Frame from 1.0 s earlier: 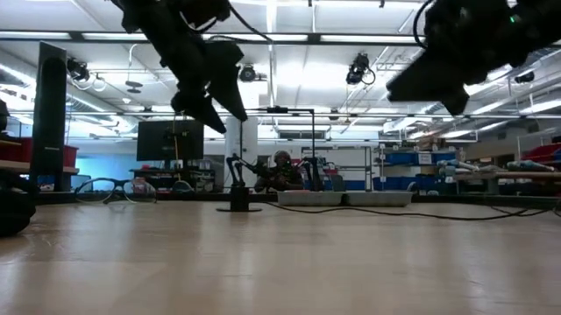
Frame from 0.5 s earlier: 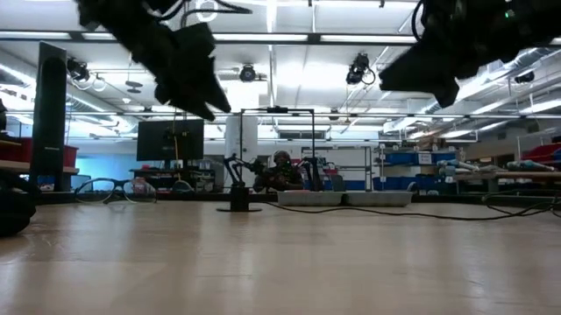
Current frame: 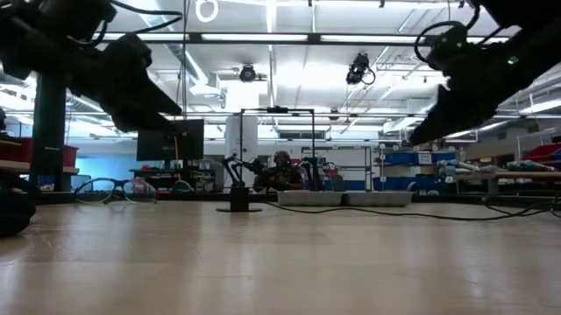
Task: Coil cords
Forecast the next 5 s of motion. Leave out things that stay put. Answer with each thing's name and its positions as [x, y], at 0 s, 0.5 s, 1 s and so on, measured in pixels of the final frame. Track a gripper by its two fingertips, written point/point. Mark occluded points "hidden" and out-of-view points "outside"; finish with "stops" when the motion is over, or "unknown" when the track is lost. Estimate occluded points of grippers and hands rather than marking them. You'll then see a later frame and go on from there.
robot's left gripper: [179, 131]/[181, 114] [168, 128]/[165, 106] [160, 122]/[150, 100] [153, 93]/[134, 70] [156, 89]/[139, 64] stops
robot's right gripper: [407, 137]/[409, 139] [441, 119]/[442, 123] [459, 135]/[459, 140] [460, 117]/[459, 123] [456, 113]/[457, 119] [454, 100]/[452, 105] [446, 102]/[443, 108] [441, 98]/[437, 104] [438, 89]/[432, 96] [437, 102]/[431, 109] [437, 102]/[431, 109]

